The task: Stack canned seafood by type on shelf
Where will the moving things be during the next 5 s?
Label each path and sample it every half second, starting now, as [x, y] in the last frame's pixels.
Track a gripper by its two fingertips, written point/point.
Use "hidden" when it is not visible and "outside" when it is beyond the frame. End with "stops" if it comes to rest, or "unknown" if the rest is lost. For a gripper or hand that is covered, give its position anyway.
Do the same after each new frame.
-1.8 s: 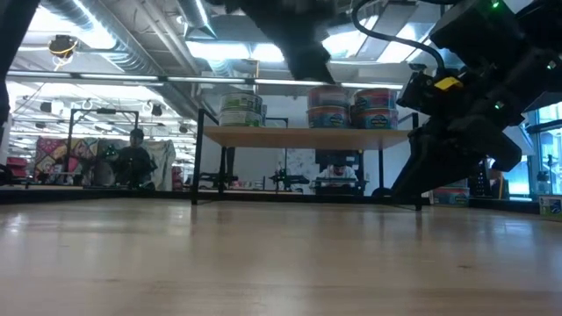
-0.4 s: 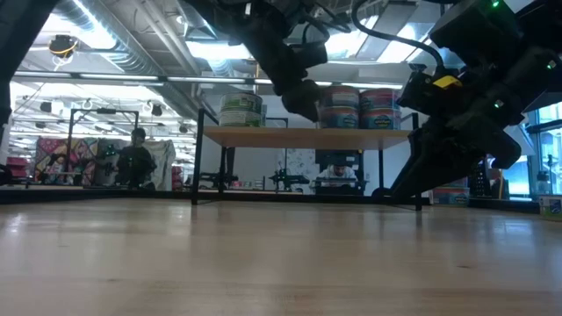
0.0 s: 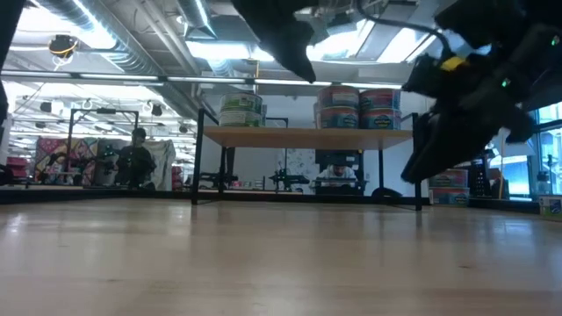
green Bumble Bee tuna can: [560, 207] [560, 207] [560, 207] [560, 207] [558, 207] [508, 208] [430, 207] [368, 206] [348, 205] stops
robot's left gripper: [303, 74]/[313, 81] [287, 103]/[296, 109] [260, 163]/[266, 164] [257, 165]/[267, 167] [257, 165]/[265, 168] [257, 165]/[266, 167] [257, 165]/[266, 167] [257, 165]/[266, 167] [256, 166]/[265, 168] [262, 163]/[273, 164] [266, 160]/[278, 161]
robot's right gripper: [408, 181]/[403, 180] [469, 159]/[462, 162] [521, 154]/[518, 153] outside outside [505, 200]/[502, 196] [422, 200]/[421, 199] [344, 192]/[345, 194] [366, 156]/[364, 158] [369, 147]/[366, 152] [370, 169]/[365, 173]

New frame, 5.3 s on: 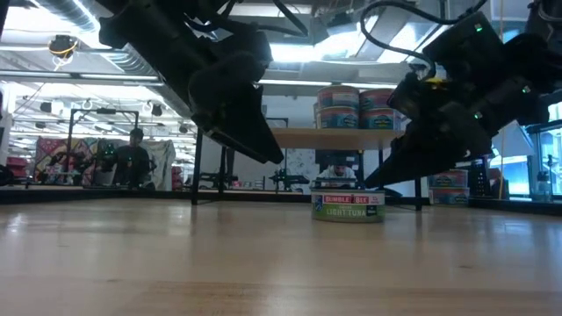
green Bumble Bee tuna can: [348, 205] [350, 204] [351, 204] [353, 203] [358, 201] stops
robot's left gripper: [267, 160]/[279, 160] [271, 157]/[283, 157] [290, 142]/[292, 151] [318, 160]/[311, 187] [333, 167]/[322, 203] [349, 173]/[334, 214] [347, 184]/[331, 224] [345, 190]/[326, 228] [338, 195]/[321, 230] [336, 177]/[323, 215] [337, 177]/[324, 215]
robot's right gripper: [369, 184]/[365, 185] [375, 195]/[371, 194] [378, 200]/[374, 198] [381, 198]/[377, 197] [385, 194]/[380, 195] [385, 194]/[380, 194] [385, 197]/[381, 197] [385, 201]/[383, 200] [380, 193]/[378, 193] [382, 181]/[380, 181] [384, 194]/[382, 193]

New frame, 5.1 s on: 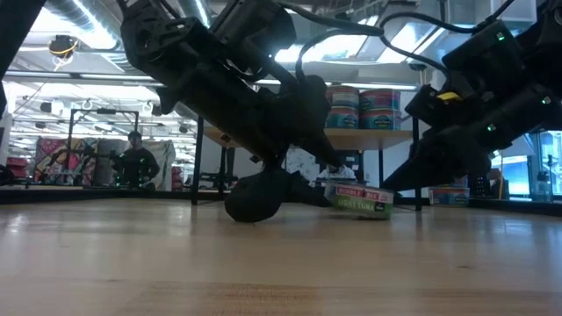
green Bumble Bee tuna can: [359, 200] [360, 191] [359, 191] [358, 187] [344, 107] [307, 44] [294, 60] [289, 92] [286, 103] [290, 115] [294, 122]
robot's left gripper: [337, 177]/[324, 216] [344, 183]/[328, 220] [354, 181]/[338, 213] [356, 182]/[349, 200] [345, 101]/[346, 117] [299, 13]/[305, 20] [291, 54]/[295, 59] [290, 82]/[294, 88] [285, 98]/[288, 103] [287, 109]/[290, 114] [294, 115]/[297, 123]
robot's right gripper: [387, 199]/[386, 197] [388, 201]/[387, 199] [389, 202]/[387, 199] [383, 191]/[382, 190] [395, 149]/[393, 151] [401, 143]/[400, 146] [401, 144]/[400, 146] [406, 153]/[404, 153] stops

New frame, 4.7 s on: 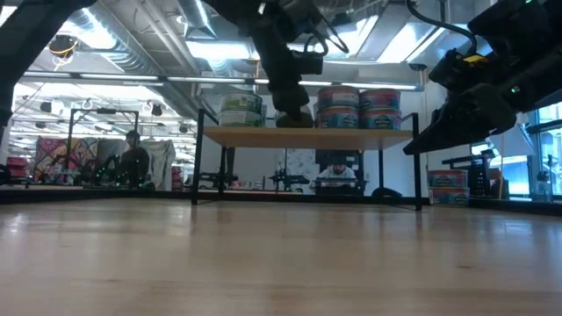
robot's left gripper: [294, 114]/[297, 120] [293, 115]/[296, 125] [293, 108]/[298, 120] [293, 102]/[299, 114] [291, 113]/[297, 123] [288, 112]/[295, 122] [308, 50]/[315, 52] [310, 77]/[314, 72] [288, 106]/[297, 86] [290, 108]/[295, 93] [293, 106]/[293, 99]
robot's right gripper: [406, 151]/[404, 152] [406, 152]/[404, 152] [406, 152]/[404, 153] [406, 152]/[404, 153] [406, 152]/[404, 153] [406, 152]/[404, 153] [403, 146]/[401, 147] [435, 108]/[423, 120] outside outside outside

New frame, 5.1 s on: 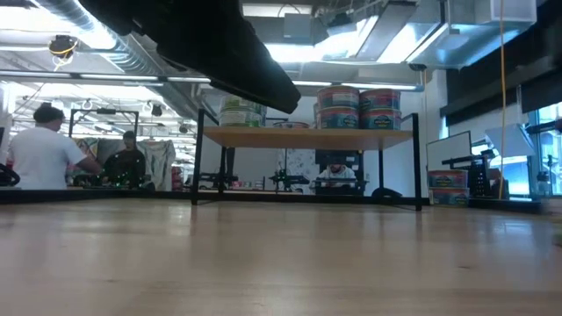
green Bumble Bee tuna can: [560, 223] [412, 213] [376, 211] [376, 211] [376, 211] [374, 211] [373, 210] [374, 208] [386, 198] [369, 201] [352, 206]
robot's left gripper: [293, 106]/[293, 99] [295, 107]/[295, 101] [302, 113]/[309, 108] [307, 123]/[323, 118] [308, 124]/[325, 119] [308, 124]/[325, 119] [309, 124]/[325, 119] [312, 124]/[323, 124] [312, 123]/[322, 124] [312, 128]/[323, 130] [304, 176]/[315, 184]
robot's right gripper: outside [426, 200]/[416, 201] [435, 159]/[423, 160] [403, 166]/[396, 169] [404, 188]/[397, 188] [408, 184]/[399, 185] [411, 201]/[402, 200] [414, 209]/[405, 207] [423, 226]/[415, 221] [420, 222]/[412, 218] [412, 209]/[404, 207]

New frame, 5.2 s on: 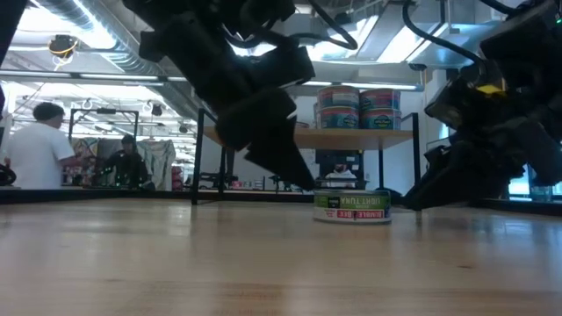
green Bumble Bee tuna can: [352, 206] [352, 206] [361, 206] [371, 207] [384, 207] [387, 207] [388, 207] [388, 207] [390, 204] [396, 196] [394, 191]
robot's left gripper: [302, 176]/[310, 186] [293, 191]/[301, 202] [294, 190]/[303, 201] [308, 192]/[320, 199] [324, 197]/[339, 201] [353, 200]/[368, 211] [355, 210]/[371, 222] [356, 211]/[372, 221] [355, 211]/[372, 221] [363, 188]/[379, 198] [367, 178]/[369, 208]
robot's right gripper: [410, 208]/[404, 207] [374, 189]/[371, 190] [394, 203]/[391, 203] [407, 182]/[394, 190] [424, 158]/[399, 173] [439, 205]/[416, 202] [422, 223]/[401, 218] [407, 218]/[389, 216] [394, 225]/[382, 219] [404, 197]/[398, 214] [400, 186]/[400, 215]

